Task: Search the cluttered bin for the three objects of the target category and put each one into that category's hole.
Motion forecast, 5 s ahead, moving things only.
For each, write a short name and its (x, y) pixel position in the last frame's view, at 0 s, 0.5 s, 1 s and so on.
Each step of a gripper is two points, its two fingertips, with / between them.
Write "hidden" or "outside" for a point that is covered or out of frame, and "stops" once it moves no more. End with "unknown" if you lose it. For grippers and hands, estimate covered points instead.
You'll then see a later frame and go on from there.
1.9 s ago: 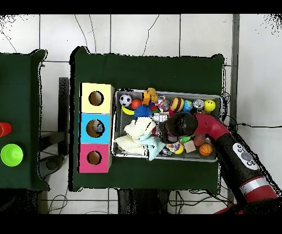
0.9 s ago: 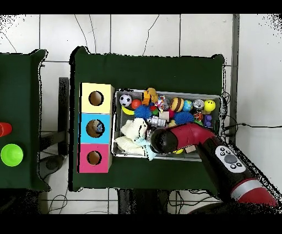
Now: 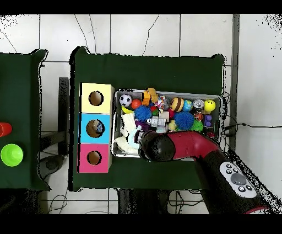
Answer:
gripper: (140, 134)/(149, 136) (140, 130)/(149, 132) (147, 127)/(157, 130) (164, 125)/(172, 129) (168, 125)/(176, 128) (168, 127)/(175, 130) (174, 122)/(181, 125) stops

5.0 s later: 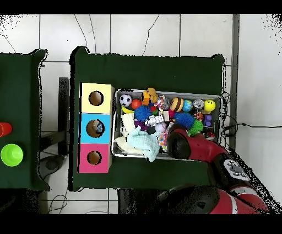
polka-dot pouch: (166, 140) (166, 141) (165, 143) (168, 149) (168, 146) (167, 144) stops
gripper: (173, 120)/(180, 123) (173, 120)/(180, 123) (171, 123)/(178, 126) (174, 130)/(181, 134) (181, 134)/(188, 138) (178, 134)/(184, 138) (177, 131)/(183, 135) (176, 130)/(184, 135) (176, 133)/(184, 137) (175, 127)/(183, 131) (174, 124)/(182, 128)

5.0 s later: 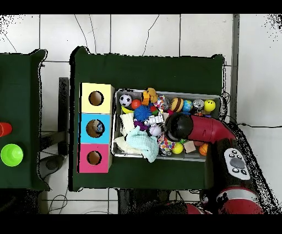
cream plush toy: (128, 125) (128, 125) (128, 125) (127, 125) (125, 126) (120, 129) stops
silver toy robot: (154, 120) (154, 120) (154, 120) (153, 120) (148, 121) (136, 123) (126, 121) (120, 119) (125, 118) (129, 118) (129, 118)
blue spiky ball: (142, 113) (142, 113) (142, 113) (142, 113) (139, 113) (132, 113) (128, 110) (125, 108) (124, 110) stops
orange toy brick: (146, 98) (146, 98) (146, 98) (146, 98) (145, 98) (145, 97) (151, 98) (156, 99) stops
wooden cube: (163, 117) (163, 117) (163, 117) (162, 116) (156, 117) hidden hidden hidden hidden (142, 121) (142, 121)
gripper: (175, 124)/(182, 128) (173, 121)/(180, 125) (171, 119)/(178, 123) (170, 119)/(177, 123) (163, 114)/(169, 119) (148, 113)/(154, 118) (131, 112)/(136, 118) (134, 113)/(138, 120) (144, 116)/(149, 122) (173, 122)/(178, 129) (188, 131)/(193, 139)

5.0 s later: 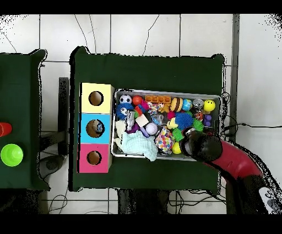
wooden cube: hidden hidden (189, 146) (189, 146) (189, 146) (194, 144) (195, 144) (194, 144) (195, 147) stops
gripper: (189, 133)/(194, 140) (182, 141)/(187, 148) (180, 145)/(185, 152) (184, 148)/(190, 154) (184, 149)/(189, 155) (190, 149)/(196, 155) (191, 149)/(197, 154) (198, 152)/(204, 157) (210, 158)/(217, 165) (208, 153)/(215, 160) (187, 146)/(195, 152)

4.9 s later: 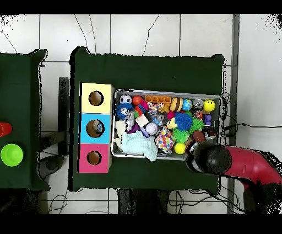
polka-dot pouch: (164, 140) hidden hidden hidden hidden hidden hidden (162, 132) stops
gripper: (194, 149)/(201, 154) (168, 139)/(176, 143) (157, 128)/(164, 131) (159, 119)/(166, 123) (159, 120)/(166, 125) (160, 121)/(166, 126) (165, 119)/(172, 125) (173, 110)/(180, 117) (173, 105)/(180, 111) (168, 104)/(174, 110) (163, 106)/(169, 111)

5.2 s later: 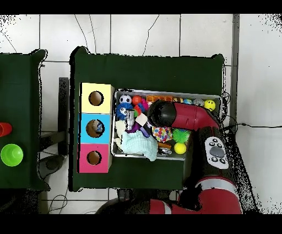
gripper: (162, 107)/(169, 112) (163, 108)/(170, 113) (169, 107)/(175, 112) (170, 106)/(176, 112) (170, 106)/(176, 112) (167, 107)/(173, 112) (161, 107)/(167, 112) (158, 106)/(164, 111) stops

